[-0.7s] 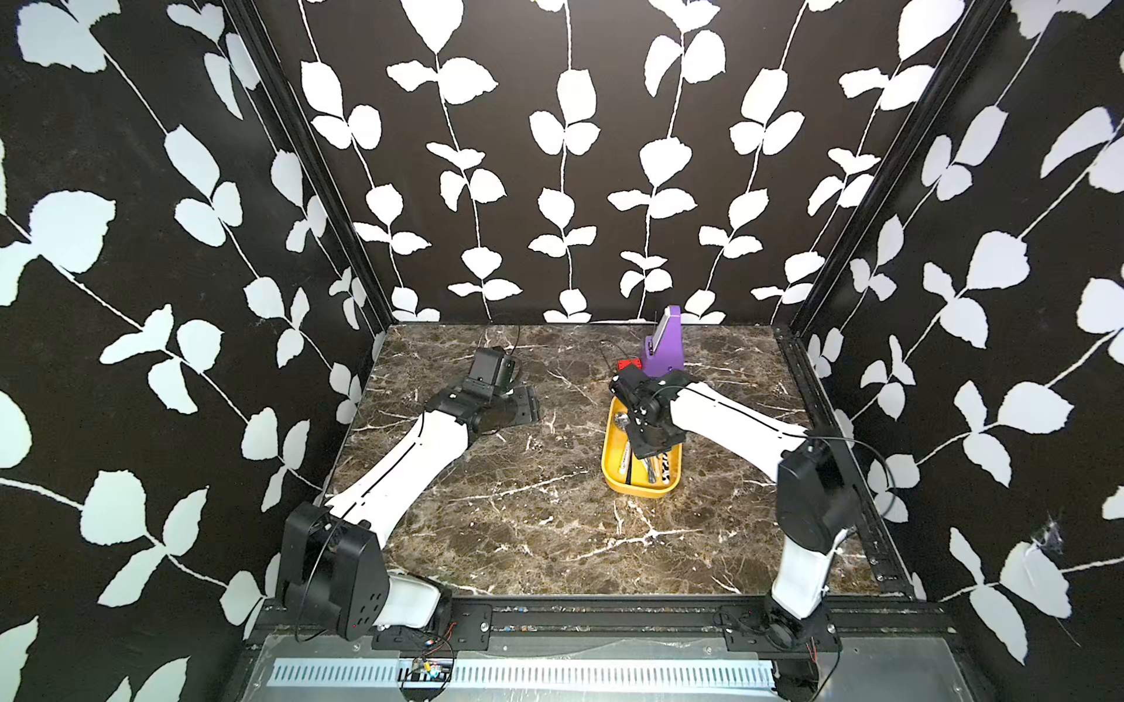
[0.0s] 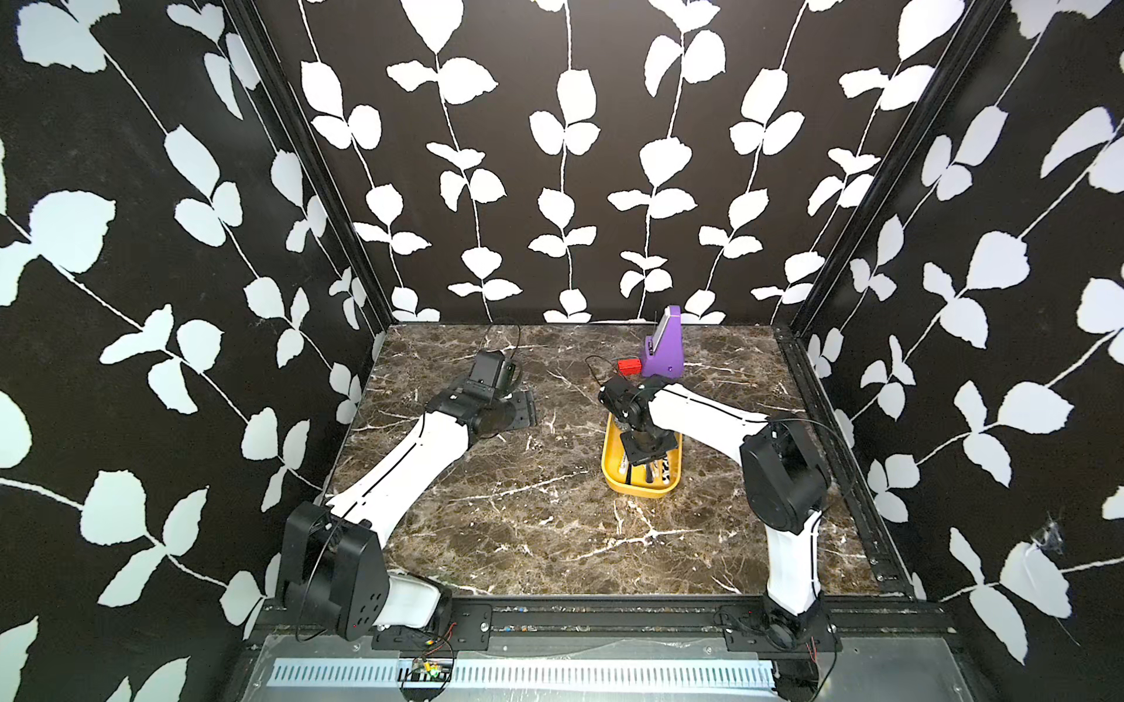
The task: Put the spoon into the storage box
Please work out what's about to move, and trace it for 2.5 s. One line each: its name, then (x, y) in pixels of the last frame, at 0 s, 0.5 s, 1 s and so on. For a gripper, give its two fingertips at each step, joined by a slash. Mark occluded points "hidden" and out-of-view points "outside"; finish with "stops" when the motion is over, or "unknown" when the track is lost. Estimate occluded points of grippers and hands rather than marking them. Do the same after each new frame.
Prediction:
robot's left gripper: (503, 416)/(533, 410) (503, 417)/(533, 412) (491, 408)/(524, 405) (450, 411)/(486, 411) (430, 422)/(465, 424) (438, 416)/(473, 419)
robot's right gripper: (652, 458)/(653, 457) (641, 461)/(647, 459) (633, 416)/(645, 414) (695, 404)/(732, 405) (737, 408)/(776, 413) (748, 407)/(781, 415)

